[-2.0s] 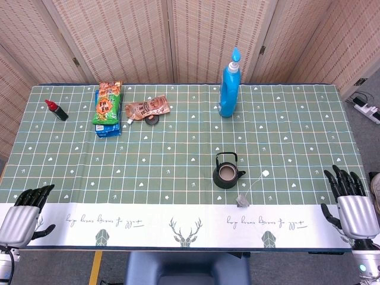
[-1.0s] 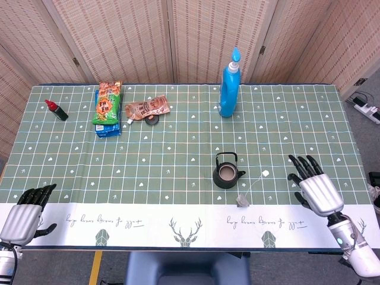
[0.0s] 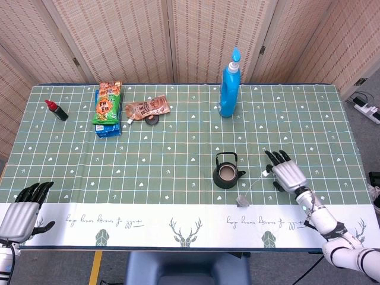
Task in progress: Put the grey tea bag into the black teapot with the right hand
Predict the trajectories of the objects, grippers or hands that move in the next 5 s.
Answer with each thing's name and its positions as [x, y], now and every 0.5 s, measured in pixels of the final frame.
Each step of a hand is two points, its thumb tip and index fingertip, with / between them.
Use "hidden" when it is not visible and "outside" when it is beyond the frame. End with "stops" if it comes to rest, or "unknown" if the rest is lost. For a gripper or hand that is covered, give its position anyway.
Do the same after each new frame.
grey tea bag: [242, 201] [242, 201] [242, 201] [242, 201] [242, 201] [242, 201] [242, 201] [244, 195] [247, 174] [233, 174] [228, 170]
right robot hand: [274, 182]/[268, 172] [270, 179]/[265, 170] [268, 178]/[264, 169] [267, 176]/[264, 170] [267, 177]/[265, 171] [268, 177]/[267, 173] [268, 175]/[267, 172] [265, 169]/[264, 166] [259, 159]/[258, 156] [247, 151]/[246, 147] [238, 152]/[236, 148]

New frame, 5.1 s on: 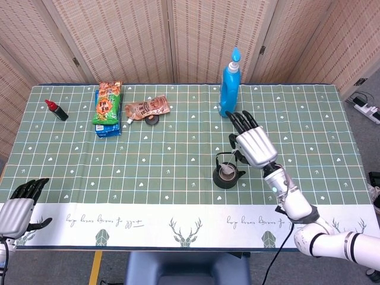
right robot hand: [236, 152]/[234, 148] [239, 161]/[237, 157] [249, 175]/[246, 170] [259, 184]/[251, 173] [262, 196]/[244, 169] [258, 201]/[239, 172] [248, 201]/[233, 173] [241, 202]/[226, 174] [237, 200]/[224, 174] stops

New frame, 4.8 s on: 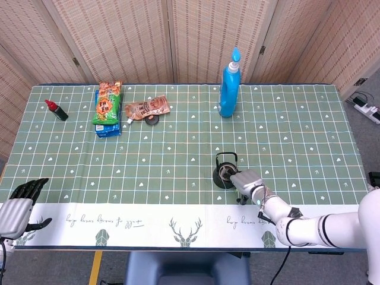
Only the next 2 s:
right robot hand: [237, 200]/[224, 175] [237, 200]/[225, 175] [242, 199]/[226, 171] [279, 202]/[268, 171] [302, 203]/[293, 171]

